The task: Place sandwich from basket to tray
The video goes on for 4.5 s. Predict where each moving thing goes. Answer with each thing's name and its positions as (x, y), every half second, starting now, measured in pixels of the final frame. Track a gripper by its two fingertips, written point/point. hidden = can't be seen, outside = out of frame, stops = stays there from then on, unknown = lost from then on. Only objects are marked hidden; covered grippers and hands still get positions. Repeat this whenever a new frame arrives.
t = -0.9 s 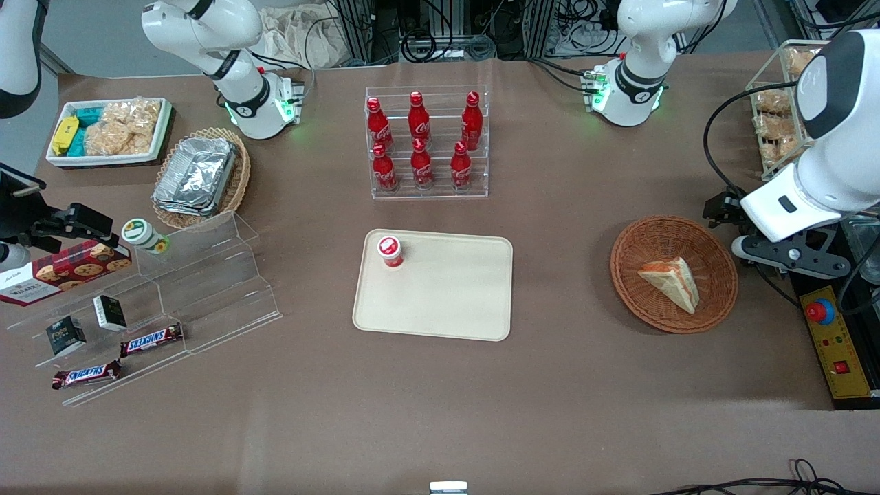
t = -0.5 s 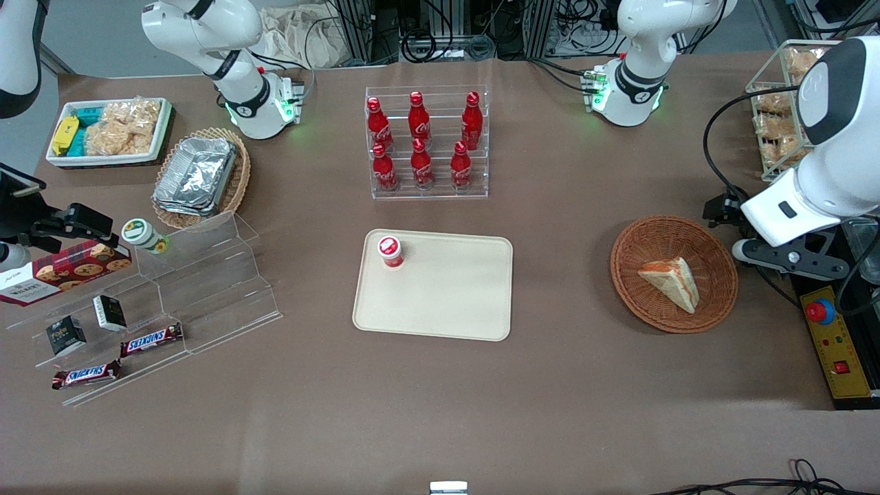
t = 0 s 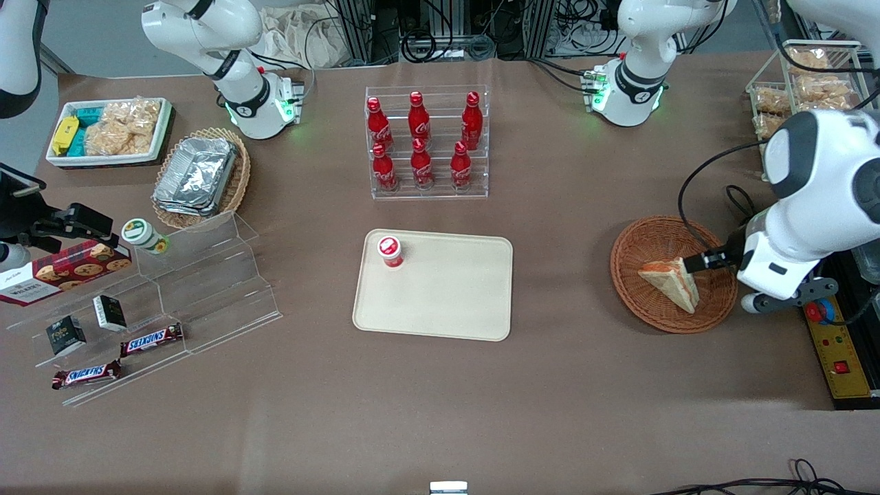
triangular sandwich: (671, 283) (671, 283) (678, 287) (685, 290) (693, 294) hidden hidden hidden hidden (490, 294)
right gripper: (690, 264)/(701, 258) (670, 284)/(681, 272) (677, 289)/(688, 276) (684, 294)/(695, 280) (691, 298)/(702, 284) (600, 298)/(614, 290) (504, 297)/(521, 296) (510, 291)/(533, 291) (547, 283)/(578, 284) (584, 276)/(623, 277)

